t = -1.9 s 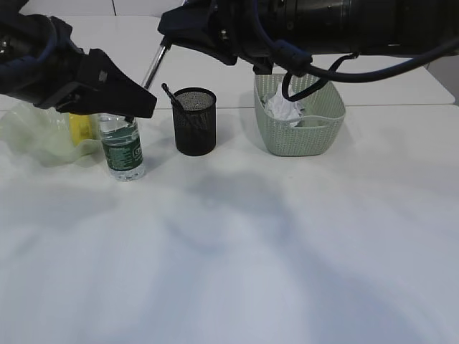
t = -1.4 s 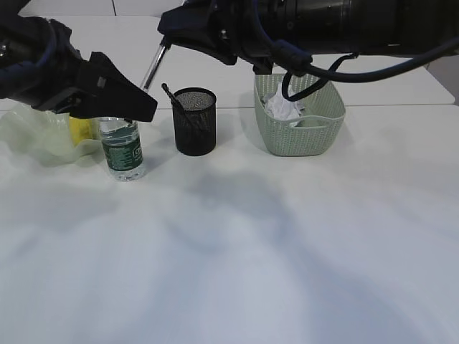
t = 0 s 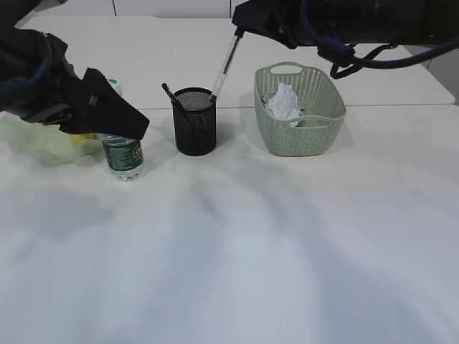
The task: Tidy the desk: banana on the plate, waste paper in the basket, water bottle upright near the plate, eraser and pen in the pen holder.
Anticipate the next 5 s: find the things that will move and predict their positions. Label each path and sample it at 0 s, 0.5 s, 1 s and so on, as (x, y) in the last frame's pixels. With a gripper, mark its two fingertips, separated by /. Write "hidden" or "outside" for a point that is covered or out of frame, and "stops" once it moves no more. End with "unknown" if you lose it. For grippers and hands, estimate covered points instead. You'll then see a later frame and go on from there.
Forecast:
clear pen with black grip: (229, 55) (232, 47) (214, 47) (207, 53) (206, 75) (200, 94) (191, 112) (186, 115) stops
robot's left gripper: (128, 126)/(146, 130) (120, 158)/(138, 164) (109, 165)/(127, 171) (107, 161)/(126, 167) (106, 160)/(125, 167) (106, 158)/(125, 164) (106, 157)/(125, 164) (106, 156)/(125, 162) (105, 154)/(124, 160) (5, 106)/(29, 105) outside
robot's right gripper: (232, 17)/(236, 20) (229, 13)/(234, 15) (208, 28)/(213, 28) (201, 33)/(205, 33) (201, 55)/(205, 55) (200, 57)/(205, 56) (198, 57)/(206, 56) (199, 36)/(208, 36) (256, 73)/(265, 72) (295, 97)/(306, 94) (343, 130)/(355, 127)

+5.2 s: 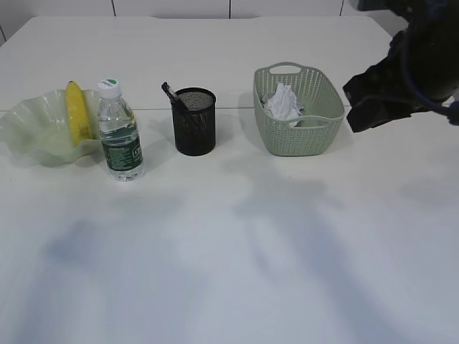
robot's right gripper: (355, 123)/(368, 120) (392, 103)/(406, 99) outside outside stops

